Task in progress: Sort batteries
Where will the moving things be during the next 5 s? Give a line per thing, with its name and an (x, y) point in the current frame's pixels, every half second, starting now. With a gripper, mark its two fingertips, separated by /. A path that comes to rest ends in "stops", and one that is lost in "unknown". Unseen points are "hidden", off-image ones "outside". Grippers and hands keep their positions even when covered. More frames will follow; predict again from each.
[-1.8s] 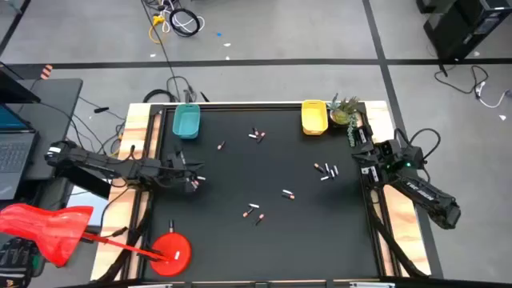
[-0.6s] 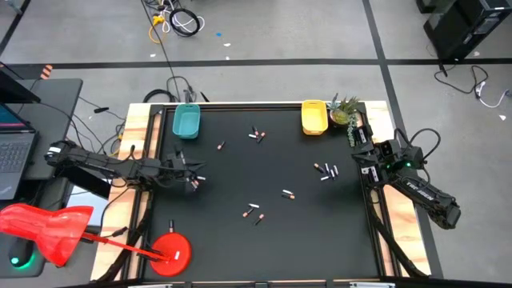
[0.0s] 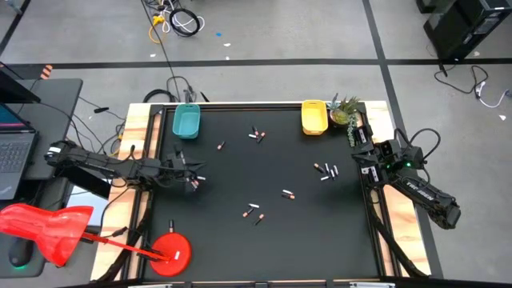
left gripper: (204, 163)/(204, 165) (204, 163)/(204, 165) (204, 163)/(204, 165) (204, 160)/(204, 161) (203, 156)/(203, 158) (203, 153)/(203, 154) stops
right gripper: (352, 156)/(352, 154) (352, 156)/(352, 154) (352, 156)/(352, 154) (352, 154)/(352, 152) (351, 152)/(351, 150) (351, 150)/(351, 148) (348, 147)/(348, 145) (344, 144)/(345, 141) (351, 144)/(351, 142) (348, 135)/(348, 132) (339, 159)/(337, 155)

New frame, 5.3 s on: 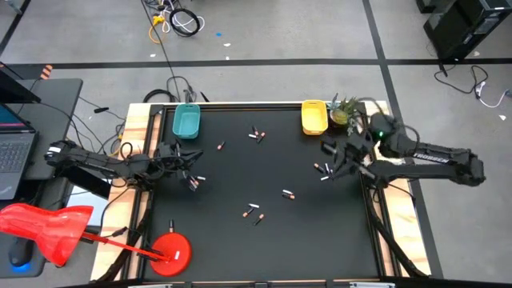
left gripper: (202, 150)/(202, 152) (202, 150)/(202, 152) (202, 150)/(202, 152) (204, 150)/(204, 154) (212, 155)/(214, 162) (228, 160)/(230, 169) (232, 163)/(234, 172) (235, 166)/(238, 174) stops
right gripper: (333, 178)/(330, 174) (336, 201)/(333, 198) (313, 207)/(311, 204) (280, 207)/(279, 202) (274, 208)/(271, 197) (275, 211)/(273, 201) (268, 217)/(265, 209) (262, 222)/(256, 217) (260, 219)/(257, 216) (259, 213)/(256, 210) (266, 188)/(263, 185)

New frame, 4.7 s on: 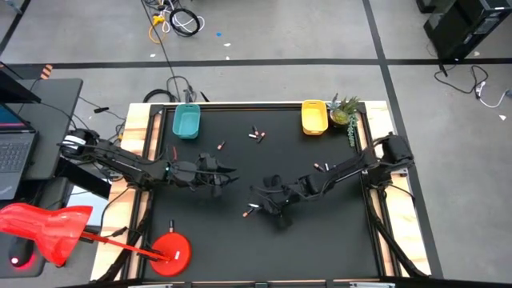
left gripper: (237, 169)/(239, 177) (237, 167)/(238, 176) (237, 167)/(239, 175) (237, 166)/(239, 173) (236, 166)/(239, 174) (235, 165)/(238, 173) (233, 163)/(236, 171) (231, 160)/(234, 169) stops
right gripper: (261, 210)/(258, 207) (269, 174)/(267, 170) (288, 152)/(286, 149) (307, 130)/(304, 127) (302, 146)/(299, 140) (285, 166)/(284, 158) (276, 158)/(276, 149) (267, 150)/(268, 139) (273, 147)/(273, 136) (298, 138)/(298, 128) (300, 152)/(299, 145)

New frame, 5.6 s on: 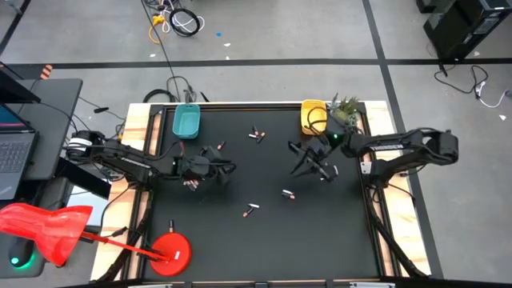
right gripper: (294, 177)/(290, 174) (280, 168)/(278, 165) (272, 159)/(272, 156) (283, 139)/(283, 136) (311, 103)/(311, 101) (339, 102)/(339, 100) (354, 124)/(354, 121) (363, 147)/(362, 144) (359, 173)/(357, 170) (350, 193)/(347, 190) (331, 206)/(330, 204)

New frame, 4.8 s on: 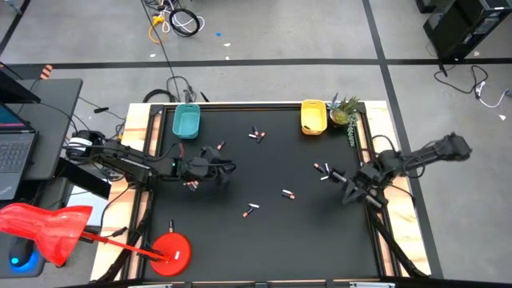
black and copper battery: (221, 145) (221, 145) hidden hidden hidden hidden hidden (254, 132) (262, 132) (265, 127) (268, 127)
left gripper: (226, 161)/(229, 170) (226, 160)/(229, 170) (222, 150)/(225, 160) (219, 142)/(224, 151) (219, 142)/(224, 148) (219, 143)/(223, 147) (227, 138)/(229, 141) (253, 130)/(253, 134) (261, 131)/(261, 134) (265, 126)/(265, 129) (267, 125)/(267, 130)
right gripper: (345, 203)/(342, 201) (311, 210)/(310, 208) (295, 212)/(295, 209) (293, 212)/(293, 209) (292, 213)/(293, 208) (291, 212)/(292, 208) (291, 186)/(289, 179) (286, 138)/(287, 132) (275, 136)/(275, 129) (269, 132)/(269, 124) (266, 130)/(265, 125)

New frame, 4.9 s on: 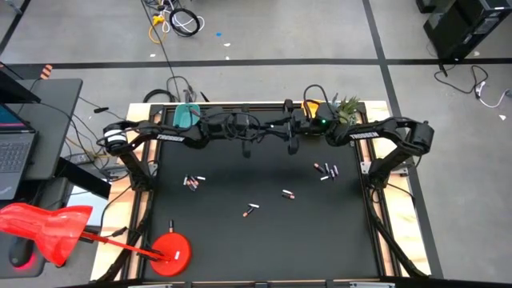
black and copper battery: (268, 127) hidden hidden hidden hidden hidden hidden (317, 114) stops
left gripper: (267, 126)/(267, 129) (265, 122)/(266, 130) (260, 118)/(263, 130) (250, 120)/(254, 132) (240, 121)/(245, 132) (237, 121)/(241, 131) (238, 131)/(240, 140) (243, 146)/(241, 155) (246, 158)/(244, 167) stops
right gripper: (266, 130)/(265, 124) (278, 125)/(278, 121) (300, 117)/(300, 114) (311, 117)/(309, 113) (315, 117)/(312, 114) (314, 121)/(309, 115) (299, 139)/(298, 131) (289, 177)/(288, 169) (296, 187)/(295, 179) (317, 173)/(315, 165) (318, 172)/(319, 164)

